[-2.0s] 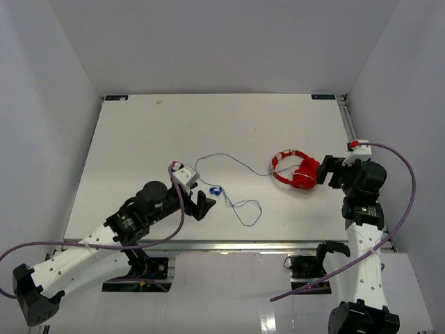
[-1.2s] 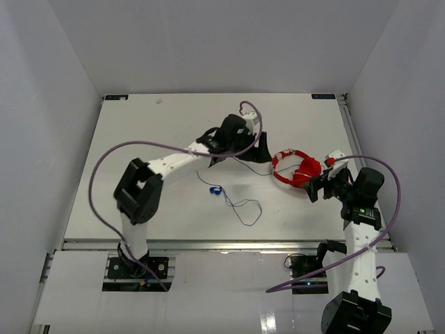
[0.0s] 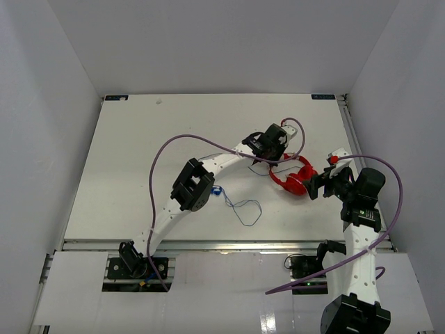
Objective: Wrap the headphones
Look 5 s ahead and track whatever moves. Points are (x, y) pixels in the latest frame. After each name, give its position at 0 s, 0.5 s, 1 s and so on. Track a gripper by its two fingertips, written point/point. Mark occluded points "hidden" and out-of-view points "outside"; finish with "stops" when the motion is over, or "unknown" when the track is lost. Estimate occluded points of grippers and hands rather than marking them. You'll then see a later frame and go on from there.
red headphones: (293, 174) (245, 168) (210, 146) (208, 129) (212, 113) (202, 83) (197, 94) (213, 154) (225, 166) (233, 154) (238, 126)
thin blue headphone cable: (234, 186) (241, 188) (230, 186) (229, 179) (232, 175) (235, 162) (239, 162) (244, 179) (247, 179) (246, 176) (242, 170)
robot's left gripper: (275, 159)/(276, 161) (226, 155)/(228, 155) (177, 138)/(179, 138) (178, 132)/(180, 132) (183, 118)/(185, 117) (179, 91)/(180, 89) (164, 95)/(167, 94) (195, 142)/(197, 143) (214, 153)/(216, 154) (212, 141)/(214, 143) (220, 113)/(222, 112)
robot's right gripper: (303, 180)/(323, 169) (295, 185)/(312, 167) (271, 191)/(274, 167) (243, 186)/(242, 162) (229, 177)/(227, 155) (220, 187)/(218, 182) (237, 145)/(237, 145) (260, 105)/(260, 105) (250, 120)/(250, 119) (256, 136)/(256, 135) (235, 146)/(235, 145)

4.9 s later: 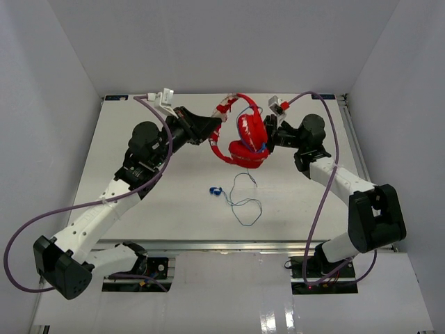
red headphones: (239, 131) (232, 91) (222, 69) (212, 69) (216, 110) (227, 135) (232, 152) (233, 164) (232, 171) (231, 163) (234, 130)
thin blue headphone cable: (243, 172) (241, 157) (238, 147) (237, 149) (237, 174) (239, 181) (240, 179) (244, 174) (249, 174) (250, 173) (245, 162)
robot's left gripper: (219, 119)/(221, 119) (216, 90)/(217, 89) (194, 82)/(195, 80) (182, 74)/(184, 72) (185, 108)/(187, 107) (203, 134)/(205, 134) (209, 134)/(211, 135) (215, 143)/(217, 144) (218, 149)/(220, 151) (216, 147)/(218, 147) (215, 120)/(216, 120)
robot's right gripper: (238, 142)/(238, 142) (225, 167)/(225, 166) (226, 172)/(226, 172) (221, 183)/(221, 183) (221, 151)/(221, 150) (237, 135)/(237, 134) (244, 130)/(244, 129) (262, 123)/(262, 122) (272, 123)/(272, 123) (277, 130)/(277, 130) (261, 137)/(262, 137)

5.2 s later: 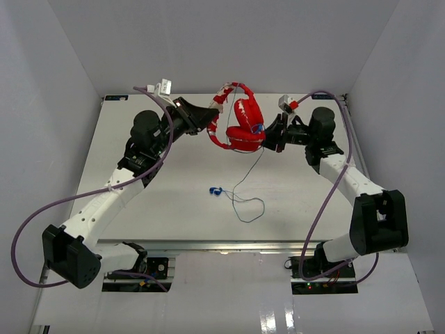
red headphones: (236, 117) (229, 80) (211, 74) (207, 102) (219, 132) (230, 136) (247, 100) (246, 63) (226, 66) (216, 124) (219, 145)
thin blue headphone cable: (243, 157) (239, 138) (232, 130) (232, 143) (236, 156) (239, 154) (245, 129) (246, 108) (239, 109) (235, 139) (237, 152)
robot's left gripper: (217, 111)/(218, 110) (205, 89)/(206, 87) (180, 82)/(182, 80) (180, 116)/(182, 115) (196, 129)/(199, 130) (208, 127)/(210, 128) (227, 87)/(229, 87) (230, 63)/(231, 62) (175, 52)/(177, 51) (183, 123)/(186, 123) (200, 140)/(202, 142)
robot's right gripper: (251, 140)/(251, 140) (236, 161)/(236, 161) (233, 175)/(233, 175) (236, 131)/(236, 131) (242, 123)/(242, 123) (246, 139)/(246, 139) (236, 147)/(236, 146) (228, 168)/(228, 168) (229, 171)/(228, 170) (236, 138)/(236, 137) (242, 127)/(242, 127)

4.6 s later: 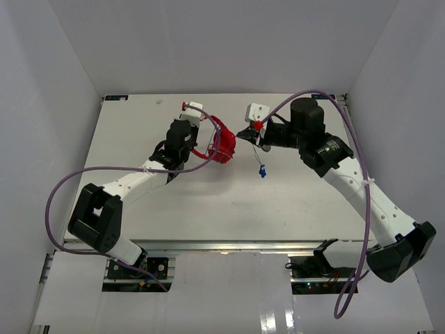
red headphones: (213, 139) (221, 147) (228, 155) (239, 142) (248, 119) (240, 97) (232, 110) (227, 140) (226, 156) (227, 160) (227, 160)
thin blue headphone cable: (234, 148) (238, 154) (243, 161) (249, 147) (257, 128) (249, 113) (243, 124) (238, 149) (236, 164) (235, 167) (236, 168)
robot's left gripper: (188, 125)/(191, 126) (205, 141)/(207, 143) (208, 137)/(210, 138) (216, 127)/(218, 127) (225, 102)/(226, 102) (213, 93)/(214, 92) (205, 109)/(207, 108) (200, 143)/(202, 142) (204, 161)/(206, 160) (202, 166)/(209, 162) (196, 162)/(215, 156)
robot's right gripper: (237, 135)/(237, 135) (243, 125)/(243, 124) (261, 130)/(261, 129) (245, 140)/(245, 140) (238, 150)/(238, 150) (237, 152)/(237, 152) (237, 154)/(237, 154) (233, 175)/(234, 175) (231, 182)/(232, 182) (232, 182)/(238, 178) (256, 179)/(268, 170)

